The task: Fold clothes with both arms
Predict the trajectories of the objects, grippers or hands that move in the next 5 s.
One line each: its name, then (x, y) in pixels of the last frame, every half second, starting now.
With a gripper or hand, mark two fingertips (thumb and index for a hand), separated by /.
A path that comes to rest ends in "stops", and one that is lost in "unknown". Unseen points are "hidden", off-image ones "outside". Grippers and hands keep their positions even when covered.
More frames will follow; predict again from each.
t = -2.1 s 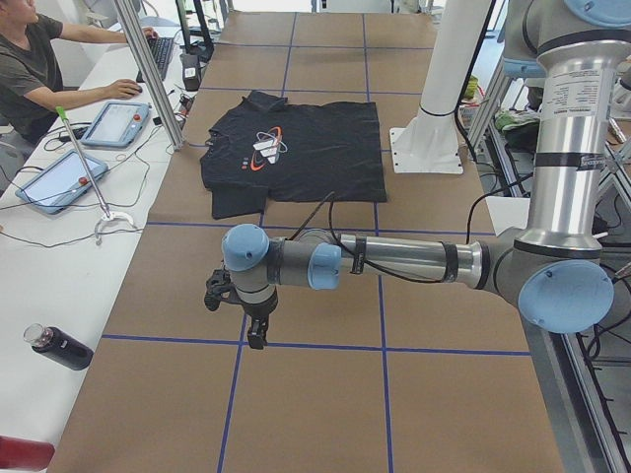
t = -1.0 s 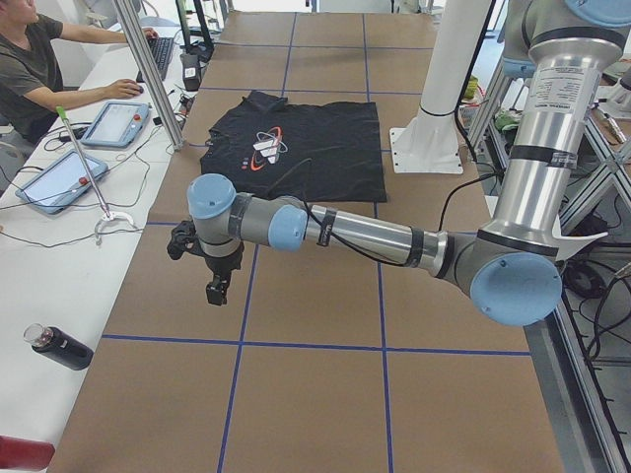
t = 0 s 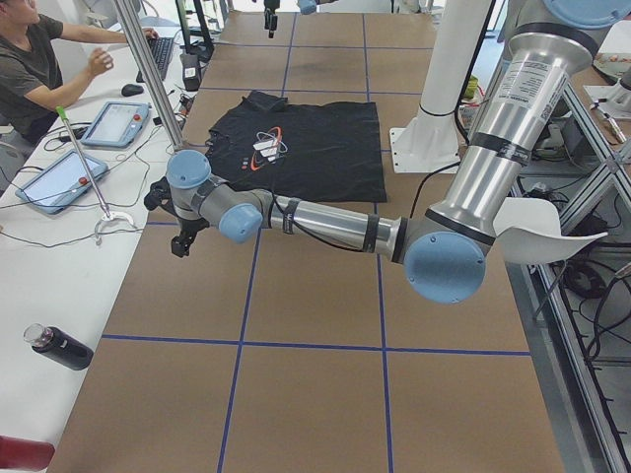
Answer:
hand on the left: (107, 56)/(110, 59) (66, 43)/(66, 43) (25, 31)/(22, 27) (31, 28)/(27, 23) (52, 28)/(48, 24) (81, 46)/(80, 42) (116, 80)/(122, 76) (132, 96)/(142, 92) stops
robot's left gripper: (187, 252)/(206, 227) (189, 238)/(203, 213) (183, 223)/(195, 199) (182, 218)/(193, 194) stops
robot's right gripper: (274, 35)/(270, 27) (264, 57)/(262, 49) (258, 72)/(256, 64) (258, 83)/(255, 75) (258, 90)/(256, 82) (258, 91)/(256, 84) (258, 91)/(257, 86) (258, 93)/(257, 87) (258, 92)/(257, 88) (257, 90)/(257, 90) (254, 88)/(254, 88)

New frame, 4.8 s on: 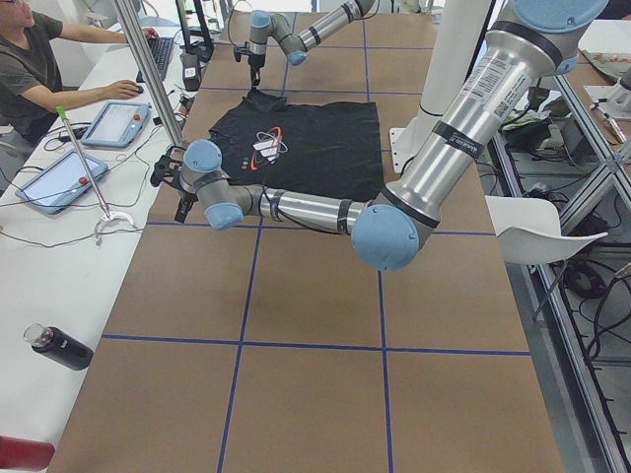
robot's left gripper: (182, 216)/(193, 191) (182, 215)/(193, 191) (183, 216)/(193, 191) (183, 217)/(194, 193) (183, 217)/(194, 193) (186, 214)/(196, 190) (206, 210)/(213, 189) (210, 217)/(217, 199) (213, 218)/(218, 202) stops
robot's right gripper: (256, 90)/(256, 90) (255, 85)/(255, 85) (261, 99)/(261, 99) (250, 114)/(250, 113) (245, 115)/(246, 113) (246, 113)/(249, 106) (251, 107)/(256, 101) stops

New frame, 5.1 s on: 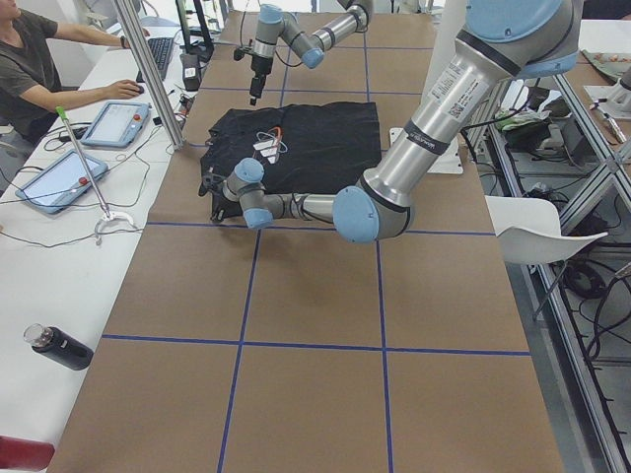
hand on the right: (143, 41)/(150, 34) (131, 68)/(137, 63) (129, 72)/(136, 68) (133, 69)/(140, 66) (140, 62)/(148, 58) (147, 55)/(157, 51) (153, 50)/(163, 46) stops
robot's left gripper: (214, 218)/(218, 207) (215, 214)/(217, 210) (215, 204)/(216, 203) (224, 181)/(225, 181) (237, 168)/(237, 167) (231, 156)/(231, 156) (228, 152)/(228, 152) (230, 149)/(230, 148) (232, 158)/(234, 140) (244, 172)/(246, 150) (278, 176)/(278, 152)
robot's right gripper: (255, 104)/(260, 97) (255, 104)/(260, 97) (255, 104)/(260, 97) (255, 104)/(260, 97) (256, 104)/(261, 97) (256, 103)/(261, 96) (257, 101)/(262, 94) (258, 101)/(262, 94) (262, 100)/(266, 93) (282, 88)/(286, 82) (308, 79)/(312, 75)

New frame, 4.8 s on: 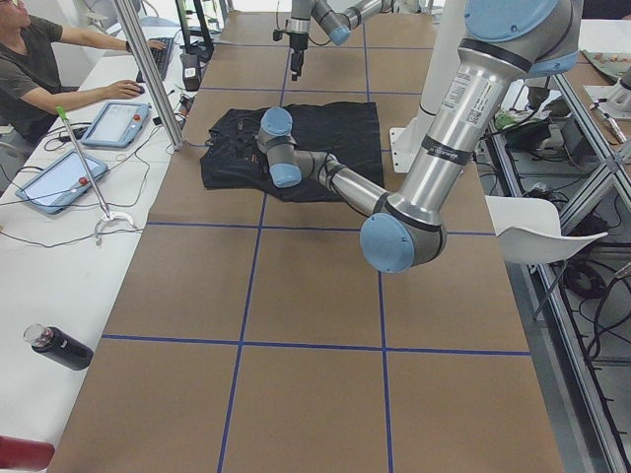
hand on the right: (155, 48)/(165, 46) (155, 48)/(165, 46) (155, 48)/(164, 46) (154, 48)/(164, 46) (150, 47)/(160, 43) (148, 45)/(156, 40) stops
robot's left gripper: (260, 175)/(261, 152) (297, 179)/(297, 153) (308, 179)/(308, 152) (308, 178)/(308, 151) (308, 177)/(308, 150) (308, 177)/(308, 150) (308, 178)/(308, 151) (308, 178)/(308, 151) (308, 178)/(308, 151) (314, 181)/(315, 154) (342, 188)/(339, 163)
robot's right gripper: (295, 81)/(299, 76) (326, 84)/(329, 79) (361, 97)/(361, 90) (371, 101)/(370, 93) (374, 105)/(373, 97) (376, 107)/(375, 100) stops

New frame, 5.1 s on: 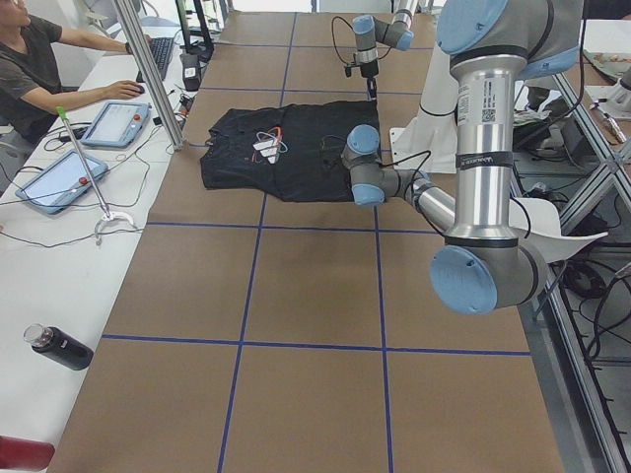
black printed T-shirt: (297, 152) (297, 152) (297, 152) (297, 152) (297, 151) (297, 151) (297, 150) (298, 148) (308, 146) (322, 145) (321, 145)
hand on the left: (132, 96)/(143, 92) (132, 96)/(143, 92) (132, 96)/(143, 92) (129, 93)/(140, 90) (115, 80)/(124, 79) (96, 75)/(104, 74) (68, 93)/(75, 91) outside outside outside outside
hand on the right: (144, 45)/(152, 41) (144, 45)/(152, 41) (144, 45)/(152, 41) (142, 46)/(150, 42) (133, 52)/(140, 47) (110, 62)/(118, 55) (51, 79)/(61, 76) outside outside outside outside
robot's left gripper: (345, 188)/(342, 164) (365, 195)/(360, 172) (374, 201)/(369, 179) (380, 201)/(375, 180) (383, 201)/(377, 181) (383, 199)/(378, 183) (381, 190)/(381, 189) (383, 177)/(383, 176) (398, 171)/(397, 170) (419, 162)/(419, 161) (398, 159)/(397, 158)
robot's right gripper: (377, 104)/(377, 104) (377, 102)/(377, 102) (377, 102)/(377, 102) (376, 101)/(376, 101) (374, 98)/(374, 98) (374, 98)/(374, 98) (374, 98)/(374, 98) (376, 94)/(376, 94) (392, 77)/(392, 77) (399, 67)/(399, 67) (384, 73)/(384, 73)

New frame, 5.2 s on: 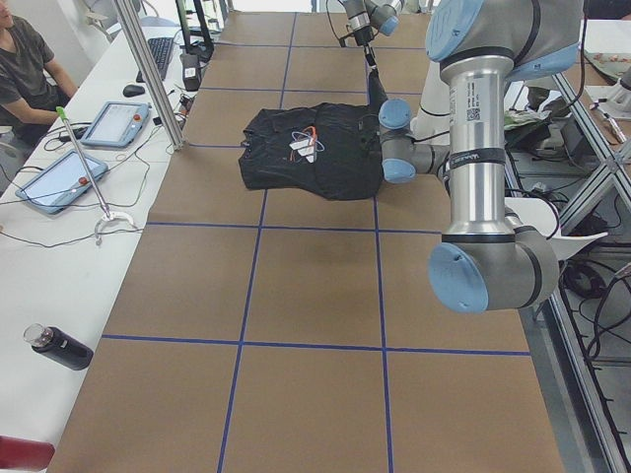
black printed T-shirt: (317, 146) (310, 146) (302, 146) (294, 147) (292, 147) (290, 147) stops
robot's left gripper: (381, 154)/(381, 153) (345, 156)/(345, 155) (310, 156)/(310, 155) (289, 163)/(289, 162) (273, 179)/(273, 178) (264, 175)/(264, 174) (263, 170)/(263, 169) (261, 180)/(261, 180) (261, 181)/(261, 180) (261, 175)/(261, 175) (256, 176)/(256, 168)
robot's right gripper: (370, 74)/(370, 74) (339, 68)/(339, 68) (316, 65)/(317, 65) (294, 70)/(294, 70) (278, 74)/(278, 74) (270, 77)/(270, 77) (267, 76)/(267, 76) (267, 78)/(267, 78) stops

